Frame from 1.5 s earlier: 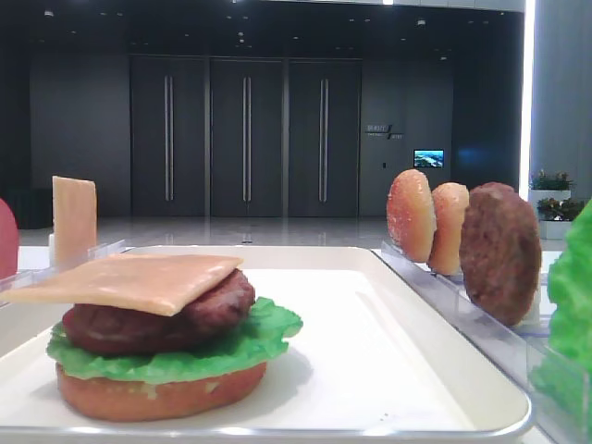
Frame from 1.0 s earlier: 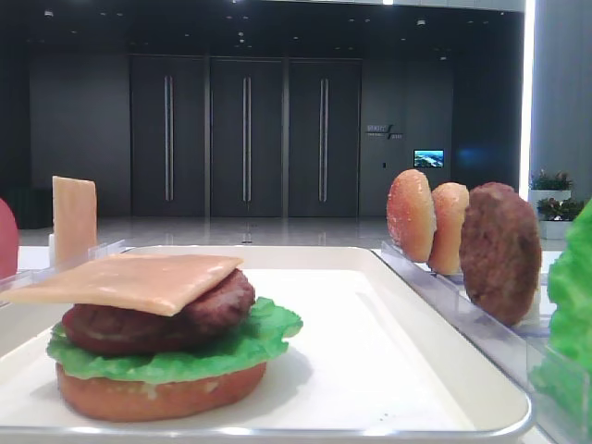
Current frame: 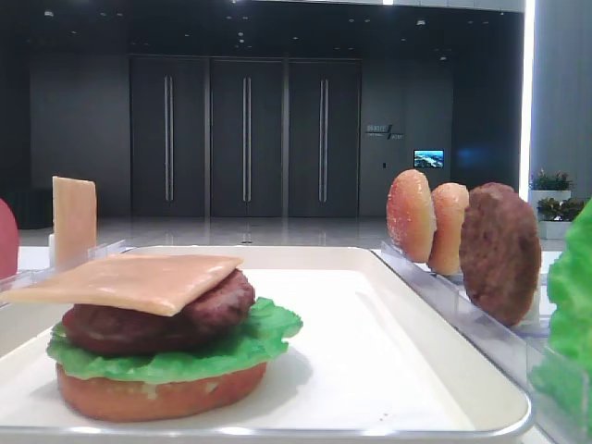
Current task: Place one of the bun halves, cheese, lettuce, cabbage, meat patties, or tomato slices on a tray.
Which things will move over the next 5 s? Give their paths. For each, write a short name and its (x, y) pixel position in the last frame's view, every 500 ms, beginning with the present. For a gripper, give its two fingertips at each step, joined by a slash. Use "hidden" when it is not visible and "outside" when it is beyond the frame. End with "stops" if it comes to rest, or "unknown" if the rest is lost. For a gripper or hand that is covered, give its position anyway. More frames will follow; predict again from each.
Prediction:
sesame top bun half: (412, 216) (412, 216) (412, 216) (412, 216) (412, 216) (412, 216) (412, 216) (412, 216) (412, 216) (412, 216) (429, 158)
robot's right gripper: outside outside outside (590, 47)/outside (381, 67)/(415, 76) (391, 131)/(434, 139) (382, 162)/(425, 170) (377, 178)/(419, 186) (378, 191)/(419, 198) (392, 198)/(418, 202) (399, 180)/(418, 183)

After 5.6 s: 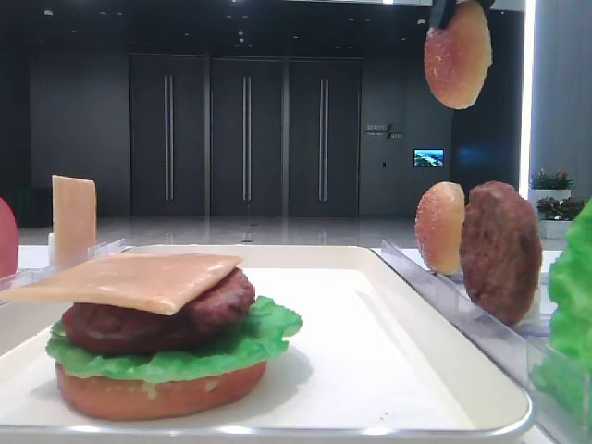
sesame top bun half: (458, 55) (464, 32) hidden hidden hidden hidden (86, 131) (95, 159) (113, 177) (122, 195) (135, 210)
robot's right gripper: (437, 31)/(457, 35) outside outside outside outside outside/(155, 4) (102, 70)/(127, 114) (104, 101)/(128, 139) (119, 125)/(143, 160) (127, 143)/(152, 176) (132, 149)/(170, 194)

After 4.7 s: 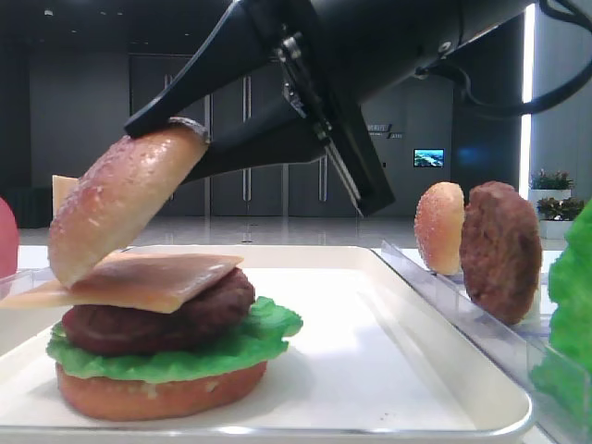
sesame top bun half: (126, 202) (140, 214) (150, 226) (158, 242) (164, 253) stops
robot's right gripper: (130, 147)/(157, 182) (129, 144)/(177, 201) (146, 146)/(210, 210) (221, 106)/(279, 148) outside outside stops

